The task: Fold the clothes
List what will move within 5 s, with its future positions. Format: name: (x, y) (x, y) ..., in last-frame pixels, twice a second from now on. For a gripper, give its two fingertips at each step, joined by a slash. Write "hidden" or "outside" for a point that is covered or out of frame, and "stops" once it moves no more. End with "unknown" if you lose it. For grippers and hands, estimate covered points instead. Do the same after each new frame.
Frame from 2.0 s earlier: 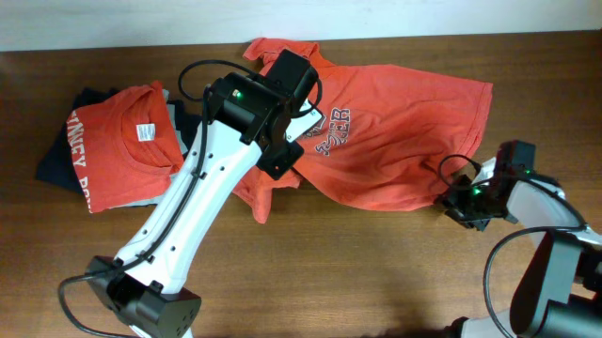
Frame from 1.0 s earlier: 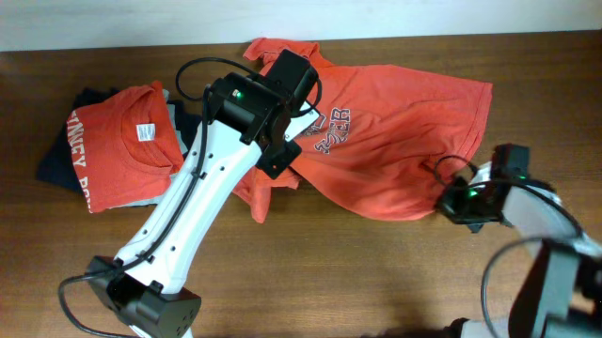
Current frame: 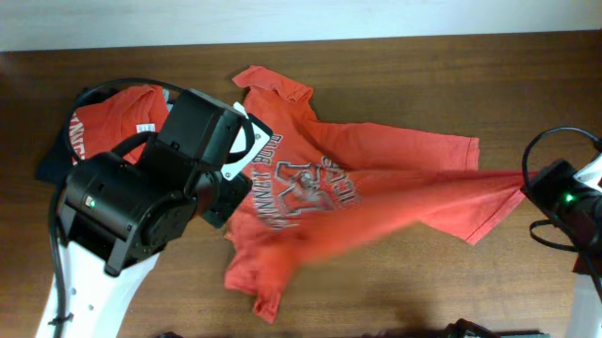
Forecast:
red soccer T-shirt: (346, 191) (362, 192) (361, 192) (361, 192) (361, 193) (357, 184) (345, 179) (363, 169) (372, 168) (376, 170) (378, 171)
robot's left gripper: (221, 173)/(221, 173) (231, 178)/(240, 184) (278, 243)/(297, 258) (304, 288)/(319, 306) (303, 304)/(303, 304) (269, 239)/(269, 239) (233, 190)/(233, 190) (192, 95)/(192, 95) (242, 145)/(267, 158) (265, 183)/(287, 193) (278, 197)/(296, 206)
robot's right gripper: (539, 177)/(539, 177) (547, 165)/(547, 165) (542, 163)/(543, 164) (540, 163)/(541, 163) (540, 163)/(541, 163) (548, 175)/(548, 175) (543, 189)/(543, 189) (565, 112)/(565, 112) (569, 119)/(570, 119) (564, 118)/(564, 118) (563, 118)/(564, 118)

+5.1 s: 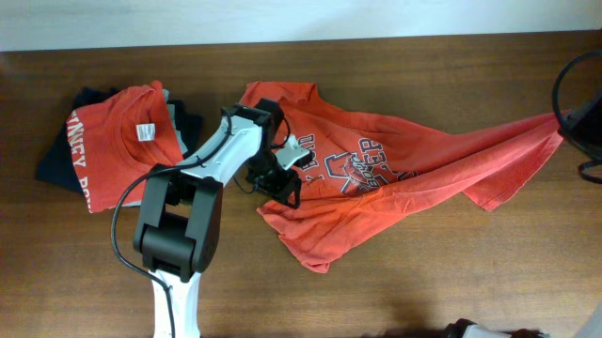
red soccer T-shirt: (378, 171) (378, 170) (374, 143) (314, 180) (289, 225) (362, 186) (373, 150) (374, 152) (374, 152) (374, 152) (370, 151)
robot's left gripper: (282, 199)/(297, 206) (280, 197)/(280, 197) (217, 99)/(217, 99) (88, 133)/(88, 133) (67, 79)/(67, 79) (223, 12)/(223, 12) (233, 7)/(270, 20) (243, 71)/(258, 76) (230, 114)/(258, 117) (231, 113)/(251, 112) (248, 123)/(248, 123)
robot's right gripper: (563, 118)/(564, 118) (563, 118)/(564, 118) (565, 126)/(565, 127) (584, 144)/(584, 144) (600, 139)/(600, 139) (555, 73)/(555, 73) (497, 42)/(515, 57) (489, 99)/(503, 113) (482, 104)/(503, 118) (477, 118)/(496, 130) (472, 146)/(472, 146)

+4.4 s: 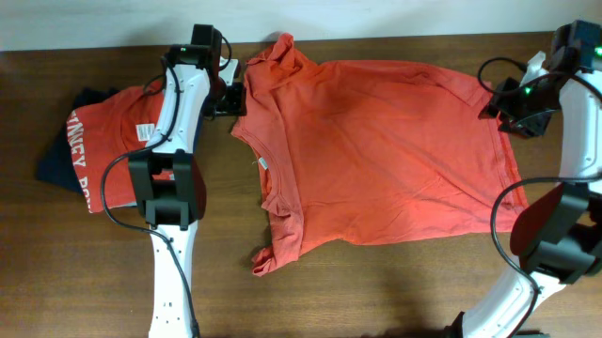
red soccer T-shirt: (374, 152) (370, 151) (366, 151) (363, 150) (364, 150) (365, 150) (365, 150) (361, 150) (353, 151) (346, 152) (340, 153)
robot's left gripper: (227, 112)/(247, 112) (246, 122)/(250, 122) (243, 120)/(243, 120) (205, 99)/(212, 98) (179, 80)/(206, 77) (140, 78)/(179, 80) (227, 198)/(258, 202) (257, 215)/(260, 215) (212, 208)/(212, 208) (210, 208)/(210, 208) (208, 215)/(208, 215)
robot's right gripper: (479, 116)/(497, 128) (474, 141)/(476, 143) (465, 155)/(465, 155) (467, 155)/(467, 155) (474, 143)/(486, 153) (530, 109)/(547, 124) (523, 117)/(545, 136) (494, 119)/(520, 133) (474, 161)/(498, 175) (466, 172)/(485, 183) (474, 165)/(478, 168)

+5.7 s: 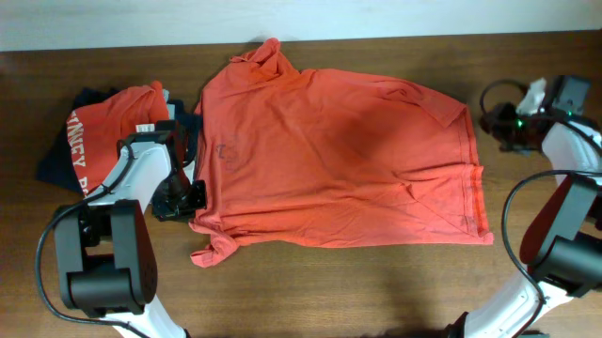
red soccer T-shirt: (330, 157) (330, 157) (330, 157) (330, 157) (330, 157) (330, 157) (357, 156) (357, 156) (357, 156) (359, 152) (359, 148)
robot's left gripper: (191, 222)/(191, 222) (191, 221)/(192, 221) (191, 221)/(191, 221) (188, 221)/(193, 220) (188, 218)/(193, 217) (188, 218)/(193, 217) (189, 217)/(193, 216) (201, 225)/(209, 224) (234, 259)/(257, 259) (263, 228)/(263, 228) (245, 189)/(245, 189)
robot's right gripper: (478, 120)/(494, 131) (418, 110)/(439, 120) (444, 83)/(459, 91) (455, 121)/(472, 136) (453, 137)/(469, 146) (462, 145)/(463, 146) (484, 123)/(505, 137) (497, 130)/(518, 154) (494, 152)/(516, 180) (472, 178)/(498, 202) (475, 204)/(503, 229)

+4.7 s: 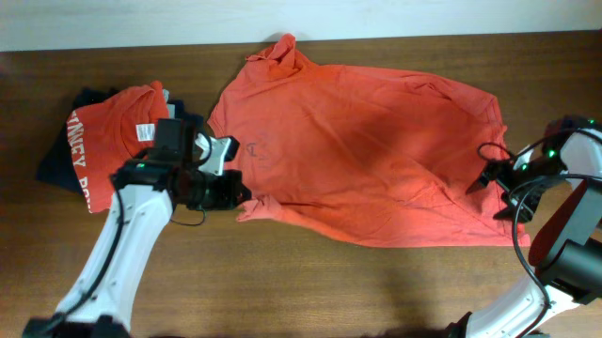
red soccer T-shirt: (359, 149) (359, 147) (359, 147) (359, 147) (356, 136) (356, 133) (356, 132) (356, 132) (348, 134) (339, 140) (335, 143)
robot's left gripper: (250, 196)/(250, 196) (245, 186)/(245, 186) (245, 184)/(245, 184) (243, 193)/(243, 193) (229, 147)/(229, 147) (234, 137)/(234, 137) (205, 158)/(244, 150) (235, 184)/(260, 188) (237, 202)/(237, 202) (216, 208)/(217, 208) (216, 178)/(223, 178)
robot's right gripper: (467, 192)/(494, 216) (483, 216)/(512, 244) (482, 230)/(504, 252) (501, 236)/(501, 236) (499, 175)/(500, 176) (497, 147)/(498, 148) (478, 153)/(503, 179) (469, 170)/(492, 194) (474, 178)/(482, 187) (484, 226)/(484, 226) (494, 179)/(502, 187)

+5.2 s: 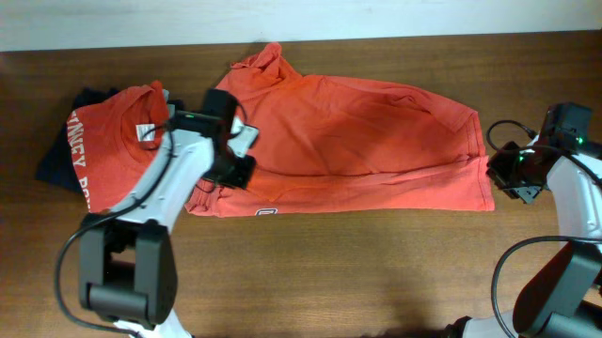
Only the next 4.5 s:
robot's left gripper: (239, 182)/(239, 182) (262, 198)/(262, 198) (256, 159)/(256, 159) (263, 174)/(263, 174) (277, 178)/(279, 180) (272, 181)/(280, 191) (274, 193)/(282, 202) (267, 179)/(267, 179) (268, 161)/(268, 161) (260, 158)/(273, 173)
robot's right gripper: (487, 173)/(496, 181) (486, 172)/(495, 180) (486, 172)/(494, 180) (468, 174)/(484, 188) (437, 194)/(437, 194) (434, 199)/(434, 199) (433, 199)/(434, 199) (431, 198)/(431, 198) (433, 200)/(433, 200) (442, 207)/(442, 207)

